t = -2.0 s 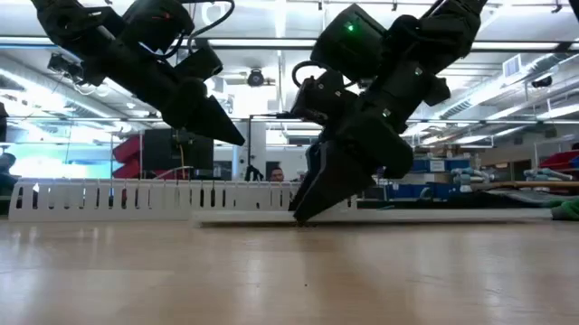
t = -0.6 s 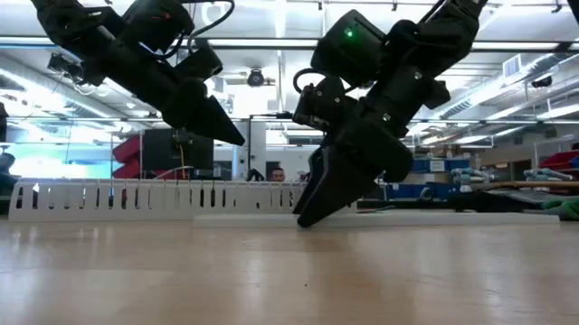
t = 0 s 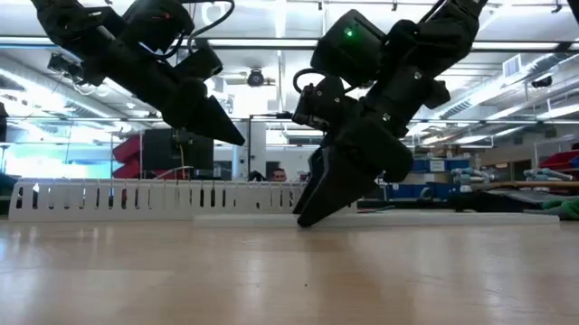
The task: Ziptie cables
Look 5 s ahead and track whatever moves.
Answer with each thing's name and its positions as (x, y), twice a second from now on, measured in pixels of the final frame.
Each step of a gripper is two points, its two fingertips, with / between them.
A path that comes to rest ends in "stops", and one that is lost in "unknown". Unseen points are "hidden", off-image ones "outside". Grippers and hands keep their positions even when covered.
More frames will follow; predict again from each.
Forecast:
long white duct cover: (376, 219) (376, 219) (376, 219) (376, 219) (376, 219) (378, 210) (383, 189) (386, 179) (388, 181) stops
left gripper: (242, 145)/(244, 141) (242, 145)/(244, 141) (242, 145)/(244, 141) (242, 145)/(244, 141) (242, 145)/(244, 141) (242, 145)/(244, 141) (226, 148)/(235, 141) (213, 165)/(225, 160) (203, 186)/(213, 182) (198, 190)/(206, 186) (200, 185)/(207, 182)
right gripper: (302, 227)/(295, 214) (302, 227)/(295, 214) (302, 227)/(295, 214) (302, 227)/(295, 214) (302, 227)/(295, 214) (301, 208)/(292, 196) (316, 180)/(307, 168) (324, 167)/(315, 155) (324, 169)/(316, 158) stops

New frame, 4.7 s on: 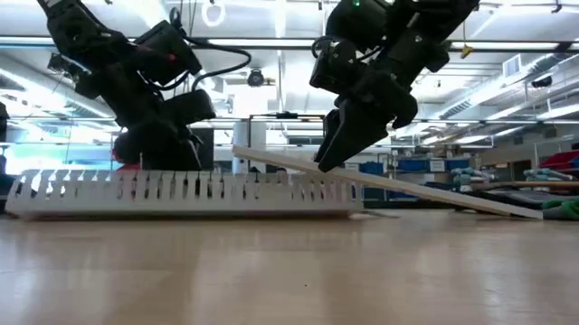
long white duct cover: (387, 183) (394, 180) (401, 177) (407, 183) (401, 196) (399, 197) (399, 197) (399, 198) (399, 198) (399, 198) (405, 196)
white slotted wire duct: (185, 193) (189, 188) (193, 182) (190, 189) (196, 201) (197, 201) (202, 201) stops
bundle of coloured cables: (225, 196) (230, 192) (234, 188) (234, 194) (241, 202) stops
left gripper: (198, 188)/(205, 185) (201, 181)/(209, 179) (204, 175)/(212, 172) (200, 180)/(209, 177) (205, 187)/(215, 182) (212, 180)/(222, 175) (230, 149)/(239, 144) (241, 135)/(248, 130) (239, 137)/(247, 131) stops
right gripper: (323, 172)/(316, 162) (330, 166)/(323, 155) (337, 159)/(329, 149) (342, 162)/(333, 154) (341, 163)/(332, 164) (344, 164)/(337, 161) (370, 159)/(359, 149) (393, 176)/(378, 154) (398, 204)/(385, 172) (402, 199)/(392, 166) (415, 205)/(407, 171)

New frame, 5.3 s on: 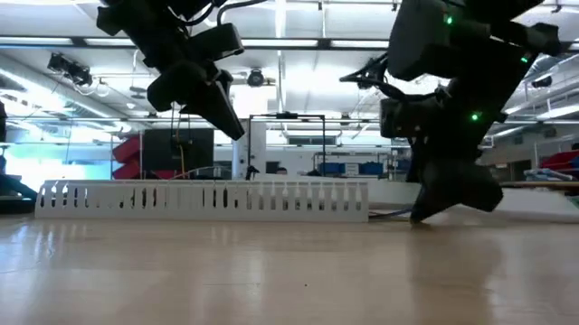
long white duct cover: (414, 194) (401, 196) (399, 198) (413, 198) (403, 180) (430, 120) (419, 94) (396, 103) (384, 110) (381, 110) (355, 124)
white slotted wire duct: (203, 200) (202, 200) (209, 200) (228, 200) stops
bundle of coloured cables: (244, 202) (244, 202) (249, 202) (263, 203) stops
left gripper: (236, 140)/(245, 134) (236, 140)/(245, 134) (236, 140)/(245, 134) (236, 140)/(245, 134) (236, 140)/(245, 134) (224, 127)/(232, 121) (235, 64)/(234, 53) (236, 44)/(235, 38) (241, 50)/(241, 45) (245, 50)/(246, 45) (248, 63)/(248, 58)
right gripper: (413, 222)/(408, 184) (405, 219)/(403, 186) (399, 218)/(400, 189) (397, 218)/(400, 194) (384, 198)/(388, 182) (419, 140)/(420, 127) (398, 102)/(402, 94) (377, 113)/(382, 104) (368, 122)/(373, 113) (367, 120)/(372, 112) (345, 108)/(344, 102)

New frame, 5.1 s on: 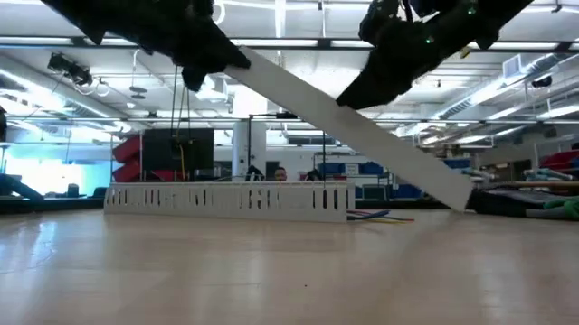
long white duct cover: (349, 127) (336, 125) (336, 129) (336, 134) (336, 138) (336, 137) (337, 136) (338, 138) (338, 139) (338, 140) (347, 134)
left gripper: (249, 67)/(249, 61) (251, 78)/(233, 77) (252, 81)/(235, 79) (253, 83)/(237, 82) (254, 86)/(238, 84) (254, 87)/(238, 84) (255, 86)/(239, 83) (255, 86)/(239, 83) (255, 85)/(239, 83) (257, 80)/(242, 83) (236, 60)/(229, 68)
right gripper: (339, 105)/(337, 99) (318, 80)/(317, 76) (308, 100)/(309, 95) (299, 120)/(301, 114) (291, 135)/(295, 129) (292, 135)/(295, 129) (292, 135)/(295, 129) (292, 135)/(295, 129) (292, 136)/(295, 130) (293, 138)/(296, 131) (295, 133)/(299, 126)

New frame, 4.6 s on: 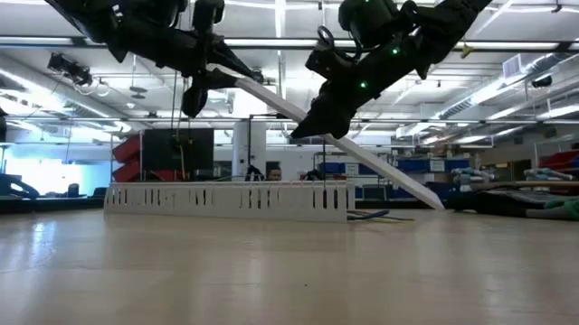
long white duct cover: (338, 140) (349, 133) (383, 121) (423, 140) (424, 164) (430, 155) (425, 148) (418, 145) (414, 144) (416, 148) (427, 144)
white slotted wire duct: (228, 200) (228, 200) (228, 200) (227, 200) (225, 200) (232, 198) (232, 194) (227, 191) (223, 190) (222, 200) (222, 200)
bundle of coloured cables: (265, 204) (265, 204) (265, 204) (264, 204) (262, 204) (271, 201) (271, 197) (265, 193) (259, 192) (261, 204) (261, 204)
left gripper: (258, 79)/(242, 83) (231, 55)/(225, 64) (214, 50)/(208, 62) (228, 89)/(202, 107) (251, 118)/(224, 130) (260, 126)/(230, 136) (263, 130)/(233, 138) (264, 130)/(233, 138) (264, 129)/(233, 138) (263, 131)/(233, 139) (268, 144)/(234, 150)
right gripper: (293, 138)/(296, 131) (296, 132)/(300, 125) (306, 124)/(320, 128) (329, 157)/(343, 161) (329, 185)/(346, 180) (341, 181)/(357, 175) (340, 172)/(357, 168) (332, 165)/(350, 164) (327, 162)/(345, 162) (326, 170)/(344, 167) (349, 169)/(363, 172)

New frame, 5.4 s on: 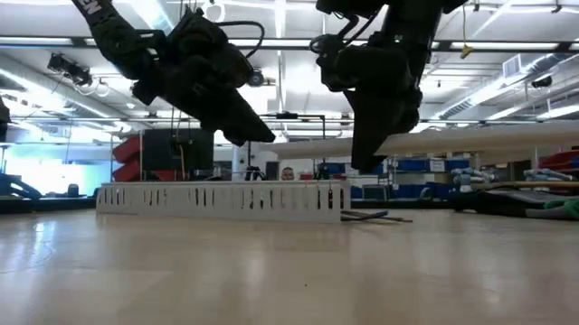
long white duct cover: (432, 143) (436, 160) (434, 159) (432, 157) (429, 155) (428, 163) (425, 166) (424, 170) stops
left gripper: (275, 138)/(241, 145) (285, 134)/(247, 141) (293, 138)/(255, 145) (296, 158)/(256, 162) (297, 160)/(256, 162) (297, 161)/(256, 163) (298, 161)/(256, 163) (300, 165)/(257, 166) (300, 168)/(258, 169) stops
right gripper: (356, 169)/(367, 172) (365, 187)/(379, 187) (362, 186)/(375, 187) (360, 185)/(374, 187) (356, 186)/(369, 187) (354, 189)/(368, 191) (349, 190)/(365, 192) (348, 193)/(364, 196) (349, 196)/(364, 198) stops

